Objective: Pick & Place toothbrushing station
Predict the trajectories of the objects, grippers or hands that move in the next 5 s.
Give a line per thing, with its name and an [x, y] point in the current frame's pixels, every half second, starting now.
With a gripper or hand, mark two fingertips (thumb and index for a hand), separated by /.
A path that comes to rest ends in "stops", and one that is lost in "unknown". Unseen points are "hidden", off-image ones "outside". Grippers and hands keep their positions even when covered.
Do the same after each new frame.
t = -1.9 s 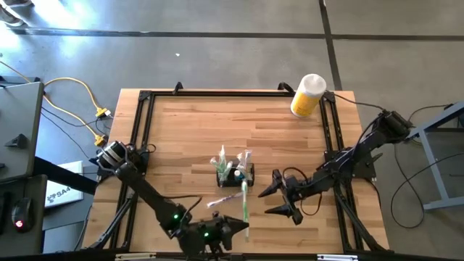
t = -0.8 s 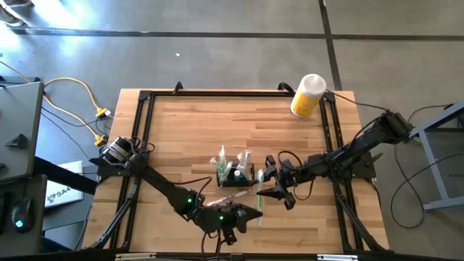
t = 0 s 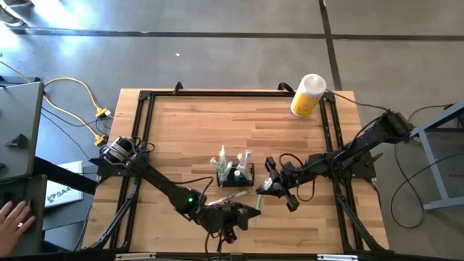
green wrapped toothbrush: [261, 202] [261, 203] [268, 202] [270, 197] [263, 188] [257, 180] [251, 173] stops
human hand: [1, 212]/[11, 202] [5, 217]/[21, 199] [5, 221]/[21, 203] [3, 223]/[19, 206] stops
robot's left gripper: [262, 210]/[260, 209] [261, 213]/[257, 210] [251, 212]/[247, 214] [214, 186]/[213, 196] [213, 179]/[211, 189] [204, 188]/[202, 198] [205, 203]/[202, 213] [209, 206]/[206, 216] stops
robot's right gripper: [255, 192]/[255, 191] [256, 194]/[256, 194] [266, 206]/[266, 206] [273, 206]/[273, 205] [261, 184]/[261, 184] [254, 171]/[254, 171] [248, 172]/[248, 172] [247, 173]/[247, 173] [247, 177]/[246, 172] [247, 180]/[246, 168] [250, 179]/[248, 168]

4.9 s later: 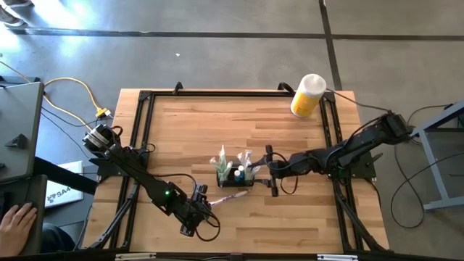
robot's left gripper: [210, 207]/[207, 217] [210, 207]/[207, 217] [203, 213]/[200, 223] [192, 205]/[190, 215] [191, 205]/[189, 216] [193, 202]/[191, 212] [201, 205]/[199, 215] [206, 210]/[205, 221] stops
robot's right gripper: [249, 180]/[247, 168] [255, 175]/[255, 163] [258, 181]/[258, 168] [246, 200]/[243, 188] [228, 209]/[224, 199] [227, 211]/[222, 201] [224, 207]/[220, 197] [223, 206]/[220, 196] [227, 204]/[224, 195] [228, 204]/[225, 195] [222, 209]/[218, 201]

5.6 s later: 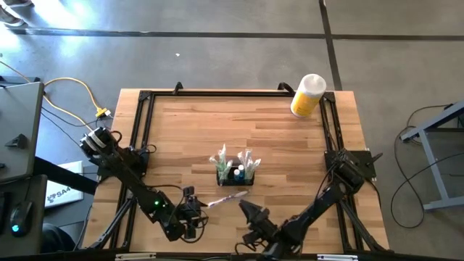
pink wrapped toothbrush: [227, 199] [227, 197] [228, 197] [228, 200] [229, 205] [230, 209] [238, 219] [243, 230] [244, 240] [240, 243] [235, 244]
robot's left gripper: [208, 207]/[209, 217] [212, 195]/[214, 204] [211, 195]/[212, 205] [212, 195]/[213, 201] [214, 203]/[215, 204] [216, 208]/[216, 208] [221, 215]/[221, 215] [227, 223]/[227, 224] [228, 227]/[228, 228] [223, 225]/[223, 226] [222, 224]/[222, 225]
robot's right gripper: [240, 202]/[242, 199] [247, 209]/[250, 205] [247, 210]/[249, 206] [247, 215]/[250, 210] [252, 216]/[255, 213] [270, 227]/[275, 220] [295, 231]/[297, 216] [288, 223]/[291, 210] [287, 233]/[288, 220] [285, 228]/[288, 217] [280, 225]/[283, 214]

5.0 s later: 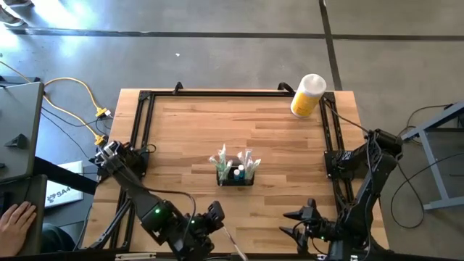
pink wrapped toothbrush: [235, 244] [240, 244] [246, 243] [247, 240] [246, 235] [245, 232] [245, 231] [245, 230] [247, 227] [260, 215] [284, 199]
robot's left gripper: [222, 224]/[222, 225] [225, 232]/[225, 232] [229, 228]/[228, 228] [238, 225]/[237, 225] [238, 223]/[238, 223] [238, 223]/[238, 223] [238, 223]/[237, 224] [236, 228]/[235, 228] [239, 220]/[235, 221] [238, 221]/[234, 223] [219, 207]/[215, 213]
robot's right gripper: [280, 225]/[283, 214] [277, 232]/[279, 218] [264, 238]/[264, 224] [249, 232]/[250, 220] [243, 235]/[244, 222] [240, 234]/[241, 222] [241, 228]/[241, 227] [241, 228]/[241, 226] [242, 225]/[242, 223] [255, 215]/[255, 213] [281, 194]/[281, 192]

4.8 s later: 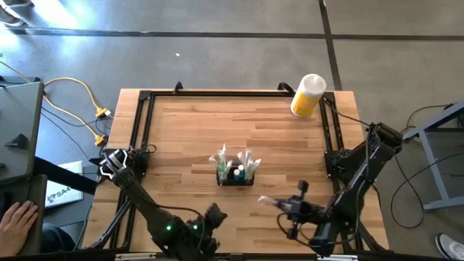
pink wrapped toothbrush: [276, 204] [296, 191] [294, 185] [271, 192] [270, 182] [275, 176] [282, 173] [289, 176] [290, 179] [295, 187] [290, 191]
robot's left gripper: [229, 215]/[225, 219] [213, 201]/[209, 208] [203, 188]/[201, 195] [209, 185]/[206, 192] [213, 197]/[208, 204] [215, 195]/[211, 202] [215, 195]/[211, 202] [215, 195]/[211, 202] [215, 195]/[211, 202] [220, 193]/[217, 200] [223, 189]/[220, 197]
robot's right gripper: [272, 201]/[272, 200] [291, 187]/[291, 186] [295, 181]/[295, 180] [268, 187]/[268, 186] [270, 182]/[270, 180] [267, 179]/[267, 177] [289, 170]/[288, 168] [288, 176]/[287, 174] [287, 181]/[286, 179] [292, 190]/[291, 189] [294, 196]/[293, 195]

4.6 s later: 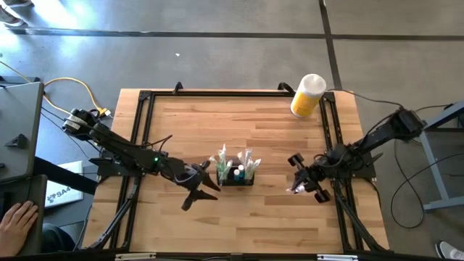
pink wrapped toothbrush: [296, 189] [289, 192] [282, 194] [275, 196] [270, 197] [269, 195] [268, 197] [251, 188] [233, 179] [216, 170] [217, 165]
robot's left gripper: [221, 192]/[218, 200] [223, 190]/[221, 198] [255, 191]/[255, 200] [272, 195]/[272, 205] [274, 188]/[274, 197] [274, 192]/[274, 194] [273, 198]/[273, 198] [261, 201]/[261, 202] [241, 181]/[241, 181] [223, 164]/[223, 164] [218, 157]/[218, 157]
robot's right gripper: [293, 192]/[292, 191] [296, 198]/[295, 196] [285, 200]/[284, 198] [272, 199]/[271, 198] [267, 199]/[267, 197] [266, 198]/[265, 196] [267, 202]/[265, 195] [270, 205]/[268, 189] [275, 183]/[280, 170] [277, 178]/[283, 166] [276, 176]/[283, 164]

